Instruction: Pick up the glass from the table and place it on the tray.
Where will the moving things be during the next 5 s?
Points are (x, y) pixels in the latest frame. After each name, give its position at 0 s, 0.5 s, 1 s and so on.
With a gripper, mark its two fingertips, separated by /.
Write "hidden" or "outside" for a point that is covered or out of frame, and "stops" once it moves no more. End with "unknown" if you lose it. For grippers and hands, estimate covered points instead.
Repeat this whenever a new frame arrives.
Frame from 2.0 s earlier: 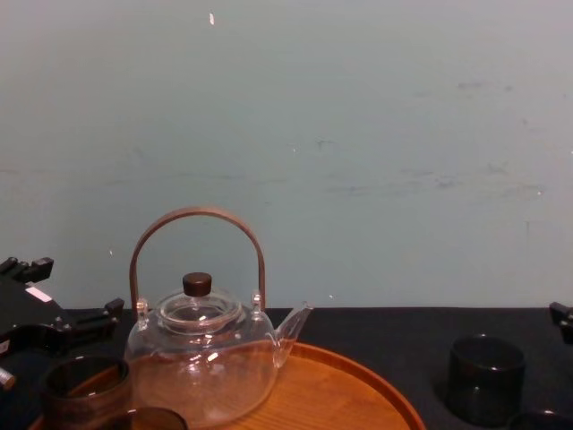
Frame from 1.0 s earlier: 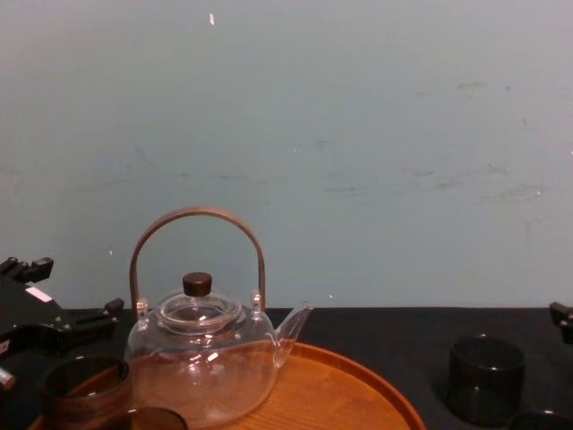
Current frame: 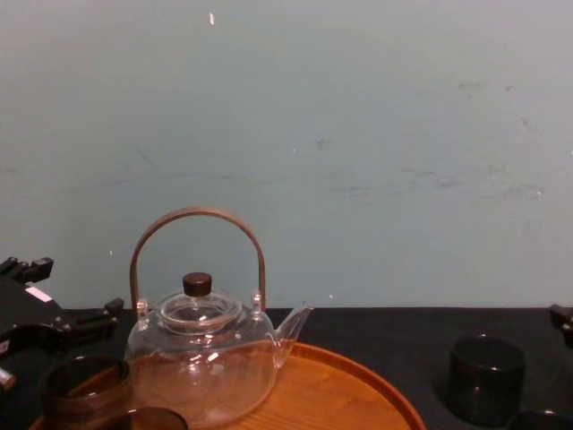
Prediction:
dark tinted glass: (541, 423) (541, 423) (541, 423) (541, 423) (541, 423) (541, 423) (540, 423) (539, 423) (535, 422) (534, 421) (498, 416)
right gripper: (553, 314)/(571, 298) (563, 353)/(571, 341) (555, 416)/(571, 408) outside outside outside outside outside outside outside outside

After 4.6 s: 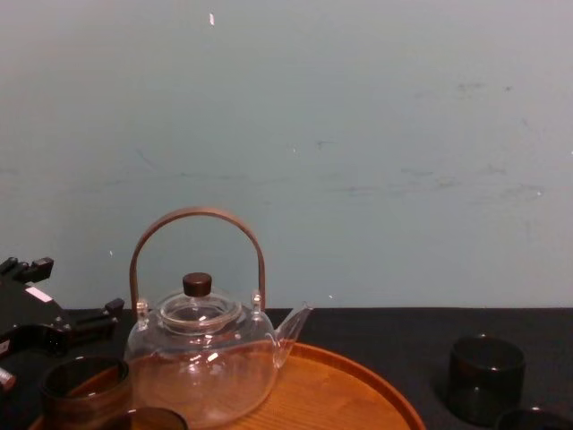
dark tinted glass: (534, 421) (489, 415) (445, 408) (402, 405) (364, 412) (327, 419) (325, 423) stops
right gripper: outside outside outside (369, 428)/(410, 381) (337, 428)/(375, 400) (304, 428)/(339, 419) (302, 428)/(345, 406) (322, 417)/(374, 372) (400, 407)/(454, 344) (486, 409)/(534, 360) (528, 387)/(571, 363)

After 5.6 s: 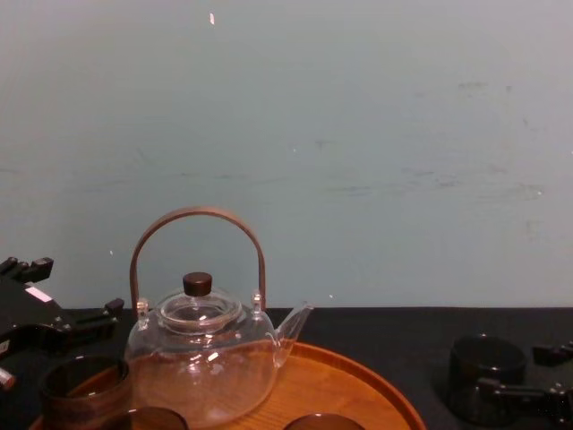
dark tinted glass: (485, 380) (486, 379) (487, 378) (487, 376) (486, 373) (472, 364) (428, 350) (387, 349) (360, 349) (341, 356) (329, 366)
right gripper: (481, 389)/(536, 355) (467, 386)/(517, 352) (459, 380)/(509, 349) (456, 377)/(505, 348) (457, 374)/(505, 346) (441, 366)/(490, 336) (398, 357)/(446, 324) (359, 358)/(405, 322) (332, 360)/(378, 321) (312, 366)/(358, 326) (299, 377)/(346, 336)

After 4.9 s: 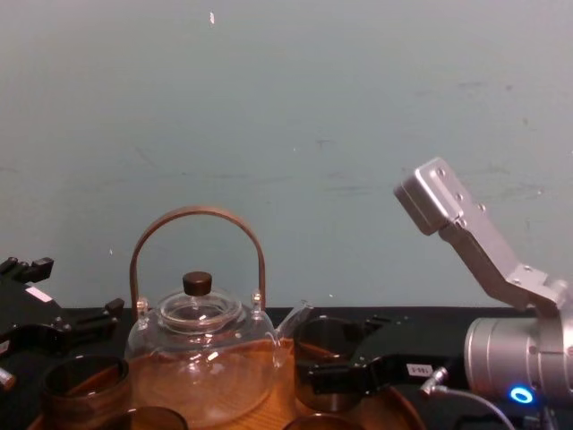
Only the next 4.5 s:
dark tinted glass: (329, 364) (328, 375) (329, 378) (331, 380) stops
right gripper: (300, 374)/(346, 333) (297, 386)/(345, 346) (298, 385)/(346, 343) (300, 384)/(348, 340) (301, 383)/(350, 337) (306, 367)/(354, 318) (361, 358)/(411, 314) (427, 350)/(481, 313) (494, 342)/(551, 312) (492, 341)/(549, 309)

